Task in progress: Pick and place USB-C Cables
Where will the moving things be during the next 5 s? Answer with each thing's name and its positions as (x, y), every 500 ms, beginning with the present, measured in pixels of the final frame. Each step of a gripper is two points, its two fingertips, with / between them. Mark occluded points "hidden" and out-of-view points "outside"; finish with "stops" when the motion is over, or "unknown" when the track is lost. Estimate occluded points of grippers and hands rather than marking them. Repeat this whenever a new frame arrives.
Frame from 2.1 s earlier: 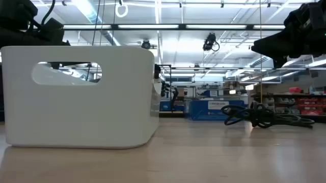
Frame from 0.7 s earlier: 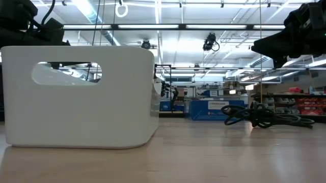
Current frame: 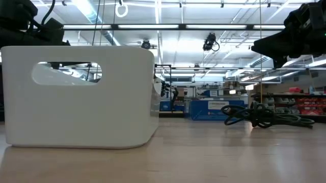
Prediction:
right gripper: (251, 48)/(254, 43) (251, 48)/(254, 43) (251, 48)/(254, 43) (249, 47)/(252, 41) (254, 27)/(256, 18) (257, 24)/(259, 16) (249, 23)/(250, 15) (232, 26)/(231, 19) (230, 62)/(227, 56) (245, 97)/(242, 94) (262, 120)/(253, 120)

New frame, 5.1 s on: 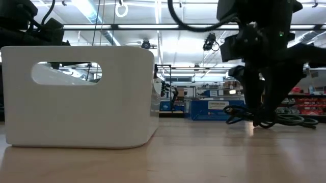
black bundled cable: (269, 117) (274, 117) (250, 101) (202, 55) (149, 2) hidden hidden hidden hidden (126, 5) (109, 20)
right gripper: (266, 125)/(256, 125) (266, 127)/(259, 126) (229, 98)/(225, 96) outside outside outside outside outside outside (131, 3)/(131, 3) (120, 19)/(120, 16)

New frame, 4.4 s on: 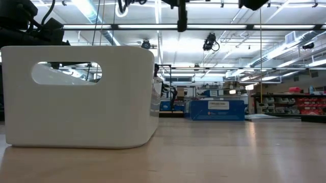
white plastic basket: (80, 97) (84, 97) (88, 97) (105, 97) (128, 96) (137, 96) (154, 97) (171, 97) (173, 99) (166, 101) (166, 102)
black bundled cable: (130, 2) (112, 17) (95, 32) (97, 53) (116, 76) (118, 82) (124, 80) (129, 78) hidden hidden hidden
right gripper: (133, 0)/(133, 0) (122, 16)/(122, 13) (110, 32)/(110, 27) (106, 51)/(106, 44) (108, 71)/(108, 64) (108, 79)/(107, 70) (115, 77)/(111, 60) (121, 75)/(114, 51) (125, 63)/(117, 35) (128, 46)/(121, 14) (130, 82)/(118, 55)

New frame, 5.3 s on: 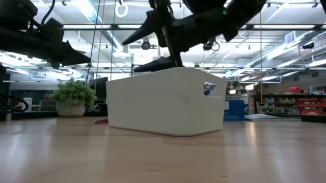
white plastic basket: (166, 102) (166, 102) (166, 102) (166, 102) (166, 102) (166, 102) (166, 102) (166, 102) (168, 102) (175, 102) (176, 102)
white bundled cable: hidden hidden hidden hidden hidden hidden (271, 7) (184, 27) (154, 66) hidden hidden
right gripper: (133, 70)/(122, 44) (202, 26)/(195, 16) (243, 0)/(238, 0) outside outside outside (262, 0)/(257, 0) (176, 15)/(171, 10) (161, 70)/(155, 67) (169, 98)/(160, 93) (171, 81)/(163, 70)

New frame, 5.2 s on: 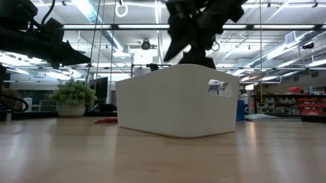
small grey bundled cable: hidden hidden hidden hidden hidden hidden hidden hidden (138, 49) (146, 38) (180, 56)
right gripper: (172, 74)/(164, 60) (156, 55)/(150, 46) (149, 69)/(143, 65) (151, 86)/(142, 83) (152, 103)/(141, 101) (149, 117)/(142, 116) (147, 108)/(143, 107) (146, 82)/(143, 81) (146, 49)/(143, 47) (158, 34)/(154, 32) (193, 50)/(188, 48)

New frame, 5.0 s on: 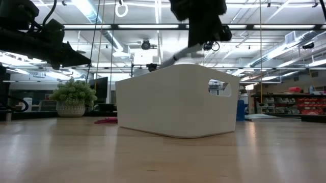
right gripper: (193, 50)/(188, 48) (206, 82)/(198, 79) (191, 75)/(182, 69) (169, 75)/(160, 70) (159, 95)/(148, 91) (156, 106)/(145, 103) (149, 100)/(140, 98) (128, 80)/(123, 76) (122, 101)/(115, 100) (140, 115)/(130, 114) (148, 119)/(138, 118)

